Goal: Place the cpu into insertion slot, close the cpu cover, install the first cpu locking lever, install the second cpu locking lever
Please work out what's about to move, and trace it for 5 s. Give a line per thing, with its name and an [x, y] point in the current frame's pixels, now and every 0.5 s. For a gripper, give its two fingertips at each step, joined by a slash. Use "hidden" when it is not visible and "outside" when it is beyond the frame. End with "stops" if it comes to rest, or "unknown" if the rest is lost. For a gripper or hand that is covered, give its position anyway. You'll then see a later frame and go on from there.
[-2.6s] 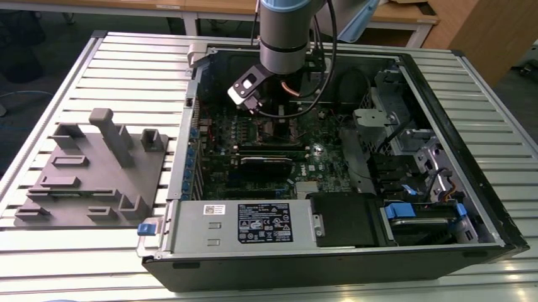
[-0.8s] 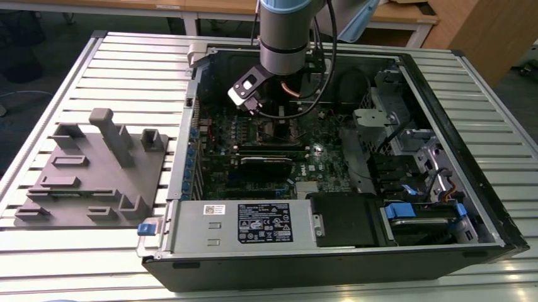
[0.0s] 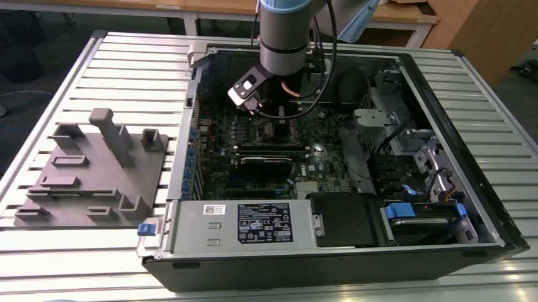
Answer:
gripper: [277, 141]/[276, 126] [277, 141]/[276, 126] [277, 142]/[276, 124] [278, 141]/[276, 123] [278, 138]/[277, 120] [278, 138]/[277, 120] [278, 138]/[277, 121] [278, 135]/[277, 125] [277, 131]/[277, 128] stops

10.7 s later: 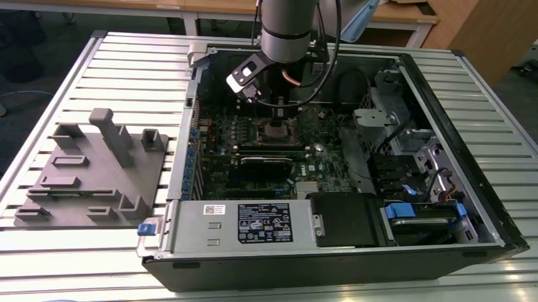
gripper: [276, 127]/[276, 127] [276, 127]/[276, 126] [276, 126]/[276, 126] [276, 124]/[276, 124] [276, 122]/[276, 122] [277, 120]/[277, 120] [277, 118]/[277, 118] stops

